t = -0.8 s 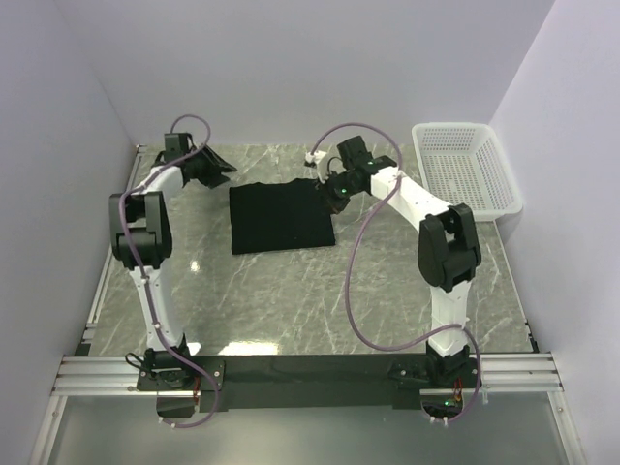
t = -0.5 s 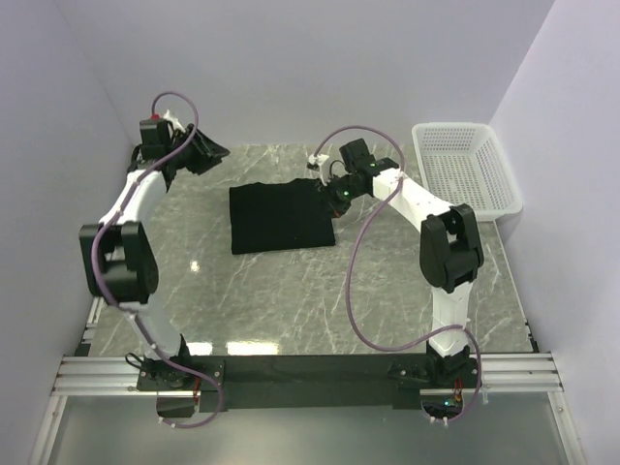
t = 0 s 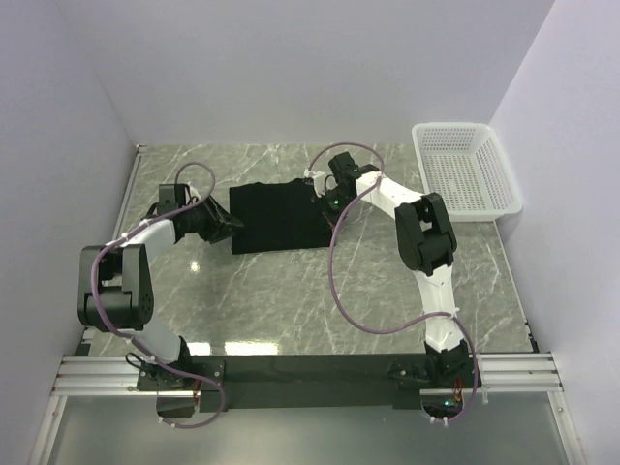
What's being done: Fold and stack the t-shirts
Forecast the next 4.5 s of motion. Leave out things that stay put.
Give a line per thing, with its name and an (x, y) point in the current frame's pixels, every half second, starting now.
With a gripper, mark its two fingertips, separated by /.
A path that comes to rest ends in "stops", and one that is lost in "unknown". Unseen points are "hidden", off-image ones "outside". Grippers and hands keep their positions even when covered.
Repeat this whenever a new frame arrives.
folded black t-shirt: (281, 216) (281, 216) (281, 216) (267, 212) (231, 201) (208, 194) (194, 190) (186, 188) stops
robot's left gripper: (235, 232)/(242, 224) (226, 229)/(235, 220) (225, 242)/(239, 230) (245, 232)/(245, 232) (204, 212)/(204, 212) (156, 206)/(156, 206) (132, 201)/(149, 186) (116, 191)/(143, 169) (179, 231)/(201, 217) (164, 242)/(191, 224)
robot's right gripper: (319, 234)/(319, 234) (330, 199)/(332, 198) (342, 218)/(346, 215) (346, 212)/(350, 209) (350, 215)/(354, 212) (352, 216)/(356, 213) (355, 215)/(359, 212) (370, 215)/(376, 210) (393, 214)/(417, 203) (407, 210)/(437, 209)

